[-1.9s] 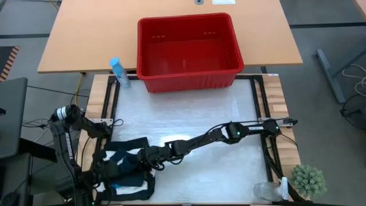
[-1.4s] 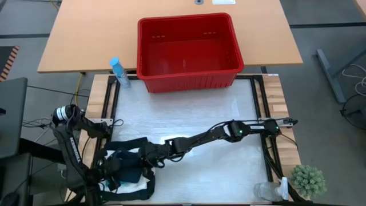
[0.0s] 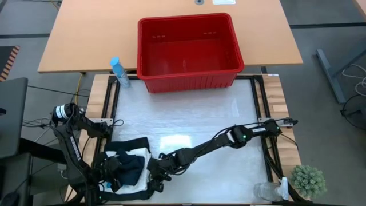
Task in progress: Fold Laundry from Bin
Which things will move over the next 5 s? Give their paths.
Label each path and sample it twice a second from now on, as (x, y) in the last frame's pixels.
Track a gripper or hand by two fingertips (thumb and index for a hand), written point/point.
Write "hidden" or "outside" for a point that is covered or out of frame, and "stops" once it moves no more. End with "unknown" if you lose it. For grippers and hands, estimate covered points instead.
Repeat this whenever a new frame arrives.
folded navy garment: (127, 168) (145, 168) (174, 155) (183, 148) (183, 148) (183, 148) (183, 148) (183, 148) (177, 146) stops
folded bright blue cloth: (120, 176) (137, 174) (164, 158) (174, 149) (174, 149) (174, 149) (174, 149) (174, 149) (169, 148) stops
folded white garment: (126, 171) (145, 170) (170, 157) (180, 148) (180, 148) (180, 148) (180, 148) (180, 148) (175, 147) stops
folded black garment: (125, 171) (143, 169) (169, 157) (180, 149) (180, 149) (180, 149) (180, 149) (180, 149) (174, 147) stops
robot's left gripper: (123, 169)/(123, 169) (139, 169)/(139, 169) (170, 149)/(170, 149) (184, 143)/(184, 144) (173, 129)/(176, 135) (152, 123)/(155, 128) (149, 135)/(151, 137) (149, 134)/(152, 136) (152, 138)/(155, 139) (159, 145)/(161, 146) (161, 147)/(162, 148)
robot's right gripper: (151, 177)/(151, 177) (176, 143)/(177, 142) (187, 138)/(188, 137) (203, 147)/(203, 147) (206, 155)/(207, 154) (213, 159)/(213, 159) (222, 159)/(224, 159) (208, 153)/(216, 154) (195, 150)/(203, 151) (192, 149)/(200, 150) (193, 147)/(197, 147)

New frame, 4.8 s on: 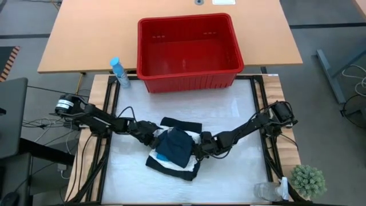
folded navy garment: (176, 146) (178, 142) (180, 138) (180, 138) (180, 138) (181, 138) (182, 138) stops
folded bright blue cloth: (169, 151) (173, 147) (177, 144) stops
folded white garment: (175, 149) (179, 145) (182, 141) (181, 142) (181, 141) (181, 141) stops
folded black garment: (174, 149) (180, 145) (183, 141) stops
robot's left gripper: (160, 147)/(162, 149) (163, 148)/(164, 148) (172, 141)/(174, 141) (170, 139)/(172, 140) (162, 136)/(169, 141) (161, 135)/(169, 140) (163, 135)/(171, 141) (164, 135)/(172, 139) (167, 137)/(174, 142) (168, 139)/(173, 143) (169, 142)/(173, 144)
robot's right gripper: (192, 148)/(200, 148) (190, 148)/(191, 148) (199, 139)/(200, 139) (199, 141)/(199, 140) (198, 141)/(199, 141) (198, 140)/(199, 140) (199, 140)/(199, 140) (199, 140)/(199, 140) (198, 140)/(199, 140) (200, 138)/(202, 138) (199, 139)/(206, 138)

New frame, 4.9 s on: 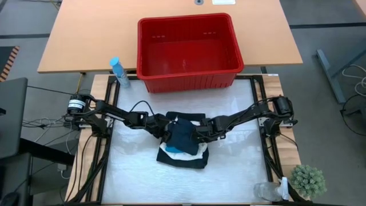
folded navy garment: (183, 136) (184, 136) (186, 133) (185, 124) (185, 108) (186, 93) (187, 74) (193, 49) (196, 28) (195, 17) (194, 32)
folded bright blue cloth: (178, 142) (179, 142) (181, 141) (180, 132) (180, 117) (180, 103) (181, 84) (188, 58) (188, 38) (189, 25) (188, 39)
folded white garment: (184, 140) (185, 141) (187, 140) (187, 131) (187, 116) (186, 101) (187, 82) (192, 57) (193, 35) (191, 22) (191, 37)
folded black garment: (184, 141) (185, 141) (188, 140) (189, 133) (188, 119) (188, 105) (188, 88) (192, 64) (193, 41) (190, 26) (189, 40)
red plastic bin: (189, 53) (189, 53) (189, 53) (189, 53) (189, 53) (189, 53) (189, 51) (190, 42) stops
robot's left gripper: (168, 140)/(172, 143) (174, 142)/(176, 143) (177, 138)/(179, 138) (178, 134)/(180, 133) (176, 122)/(178, 121) (177, 107)/(179, 105) (173, 82)/(175, 80) (183, 60)/(184, 57) (183, 38)/(184, 35) (182, 23)/(183, 20) (183, 39)/(185, 36)
robot's right gripper: (199, 138)/(206, 137) (198, 141)/(202, 140) (201, 137)/(201, 136) (200, 129)/(201, 129) (198, 114)/(199, 114) (198, 100)/(198, 100) (198, 82)/(198, 82) (198, 64)/(199, 64) (200, 39)/(200, 39) (196, 25)/(196, 25) (196, 40)/(196, 40)

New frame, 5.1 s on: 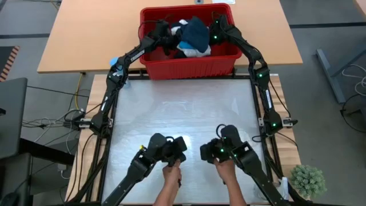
folded navy garment: (194, 35) (192, 48) (192, 49) (192, 49) (191, 47) stops
folded bright blue cloth: (188, 42) (186, 54) (186, 55) (186, 55) (184, 52) (183, 49) stops
folded white garment: (191, 39) (190, 51) (189, 52) (190, 52) (189, 50) stops
folded black garment: (188, 42) (186, 54) stops
hand on the left: (178, 160)/(170, 160) (180, 170)/(171, 169) (178, 167)/(167, 168) (177, 163)/(165, 166) (171, 156)/(160, 159) (168, 144)/(160, 149) (165, 140)/(158, 145) (162, 148)/(153, 154) (159, 156)/(147, 162) (150, 170)/(140, 177) outside
hand on the right: (216, 160)/(224, 157) (210, 177)/(219, 172) (217, 171)/(227, 167) (217, 168)/(229, 164) (222, 163)/(233, 160) (224, 158)/(236, 156) (224, 160)/(236, 156) (213, 162)/(225, 158) (203, 164)/(214, 159) (215, 173)/(225, 167) outside
robot's left gripper: (183, 43)/(185, 40) (182, 56)/(185, 54) (177, 59)/(180, 57) (174, 59)/(179, 55) (172, 54)/(176, 49) (174, 38)/(176, 32) (173, 10)/(173, 6) outside outside outside outside
robot's right gripper: (197, 44)/(198, 44) (194, 61)/(195, 61) (202, 59)/(202, 59) (204, 57)/(210, 57) (208, 53)/(213, 53) (209, 40)/(214, 40) (206, 29)/(211, 29) (185, 32)/(187, 30) (185, 50)/(187, 50) (190, 26)/(193, 25) (219, 11)/(219, 7)

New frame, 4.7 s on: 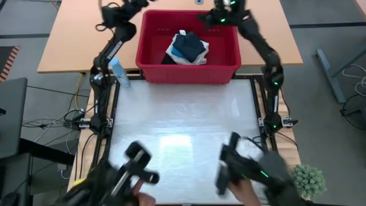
robot's left gripper: outside outside (169, 34)/(173, 41) (155, 77)/(157, 84) (146, 101)/(147, 107) (136, 105)/(136, 111) (142, 113)/(142, 118) (143, 113)/(144, 119) (144, 116)/(144, 122) stops
robot's right gripper: (197, 16)/(198, 14) (243, 14)/(242, 9) (249, 69)/(246, 64) (255, 94)/(253, 89) (261, 108)/(259, 103) (251, 114)/(249, 109) (237, 120)/(235, 116) (231, 122)/(230, 118) stops

